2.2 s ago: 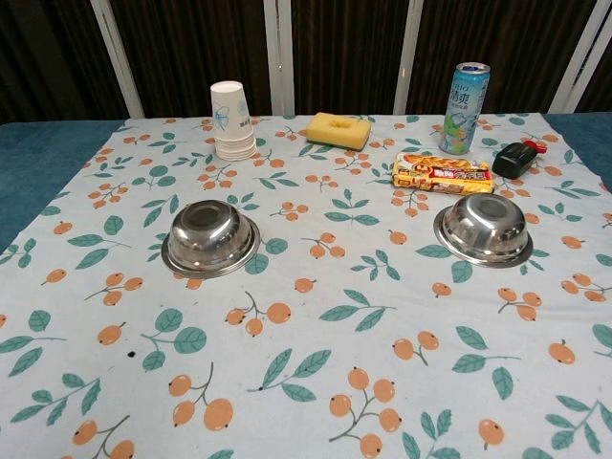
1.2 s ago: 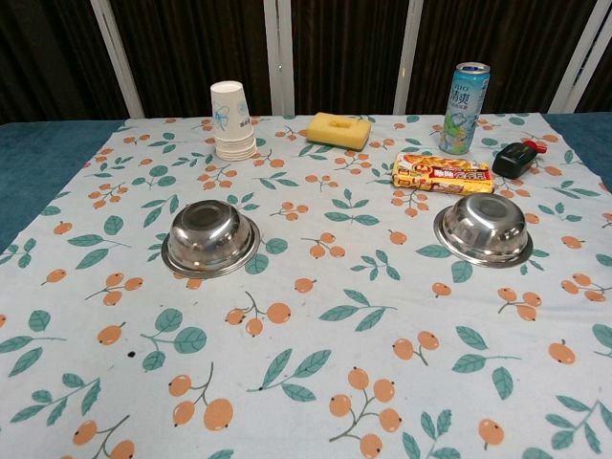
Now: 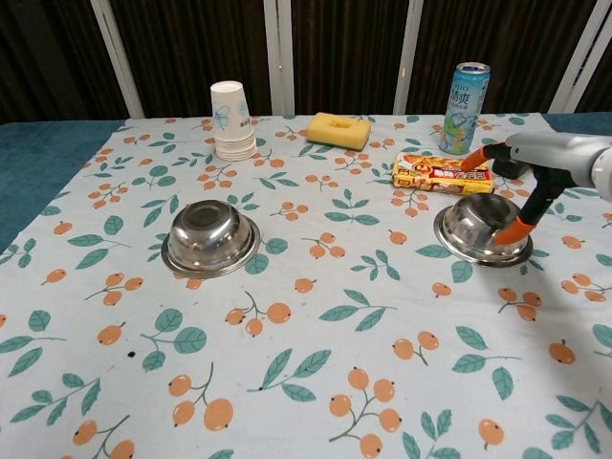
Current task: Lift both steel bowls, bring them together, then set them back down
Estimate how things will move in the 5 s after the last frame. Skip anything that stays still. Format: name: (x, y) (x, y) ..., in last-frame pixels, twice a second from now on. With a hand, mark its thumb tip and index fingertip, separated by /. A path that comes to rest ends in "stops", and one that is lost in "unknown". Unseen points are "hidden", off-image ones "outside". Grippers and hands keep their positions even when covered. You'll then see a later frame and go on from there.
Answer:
steel bowl: (210, 239) (210, 239) (210, 239) (210, 239) (210, 239) (210, 239) (210, 239) (209, 241) (206, 245) (203, 216) (203, 151)
steel bowl: (484, 230) (484, 230) (481, 234) (486, 211) (510, 168) (565, 135) (595, 119) (604, 113) (606, 111) (606, 100) (577, 76)
left robot hand: outside outside outside outside (1, 204)/(54, 117) (130, 235)/(175, 161) (200, 264)/(240, 193) (209, 271)/(246, 206) (208, 274)/(240, 218) (208, 242)/(237, 187) (212, 159)/(221, 115)
right robot hand: (496, 240)/(463, 168) (491, 261)/(461, 192) (483, 265)/(454, 200) (486, 242)/(459, 177) (510, 202)/(481, 133) (566, 171)/(537, 101) (597, 157)/(568, 86) (606, 151)/(579, 80) (608, 148)/(583, 77) (606, 137)/(583, 64) (571, 109)/(556, 37)

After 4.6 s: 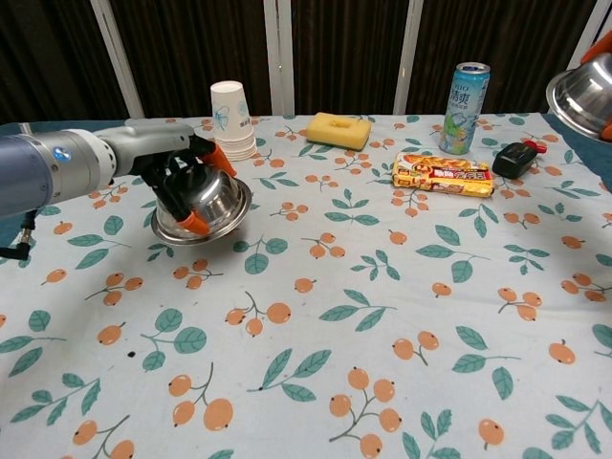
steel bowl: (201, 205) (203, 131) (188, 70) (219, 52) (252, 45) (273, 41) (275, 42) (290, 50) (294, 51) (296, 54) (294, 56)
steel bowl: (604, 99) (568, 68) (521, 39) (462, 27) (430, 34) (402, 39) (378, 35) (357, 45) (358, 50) (358, 54) (368, 58)
left robot hand: (207, 230)/(234, 175) (215, 132)/(216, 94) (195, 59)/(183, 39) (220, 34)/(205, 21) (259, 28)/(240, 8) (286, 23)/(266, 1) (290, 23)/(269, 0) (307, 29)/(282, 1) (313, 31)/(286, 1) (317, 35)/(290, 1) (316, 41)/(289, 4)
right robot hand: (603, 135)/(581, 62) (559, 100)/(546, 28) (505, 45)/(517, 4) (451, 14)/(470, 0) (419, 12)/(439, 0) (387, 18)/(406, 0) (357, 7)/(380, 0) (333, 13)/(355, 0) (336, 18)/(355, 0) (338, 23)/(357, 0) (349, 31)/(367, 0)

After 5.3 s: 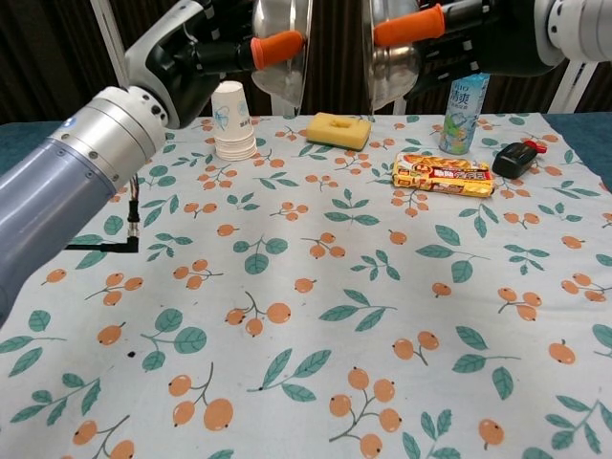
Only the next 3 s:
steel bowl: (281, 52) (204, 106) (164, 182) (188, 209) (211, 226) (214, 237) (214, 239)
steel bowl: (391, 55) (453, 95) (471, 165) (466, 206) (463, 221) (458, 233) (457, 235)
left robot hand: (302, 40)/(278, 7) (219, 121)/(221, 56) (181, 195)/(185, 144) (201, 218)/(206, 167) (196, 207)/(209, 150) (143, 160)/(165, 86) outside
right robot hand: (375, 35)/(389, 0) (460, 125)/(428, 51) (487, 201)/(430, 133) (486, 240)/(427, 176) (497, 219)/(447, 149) (528, 146)/(496, 58) outside

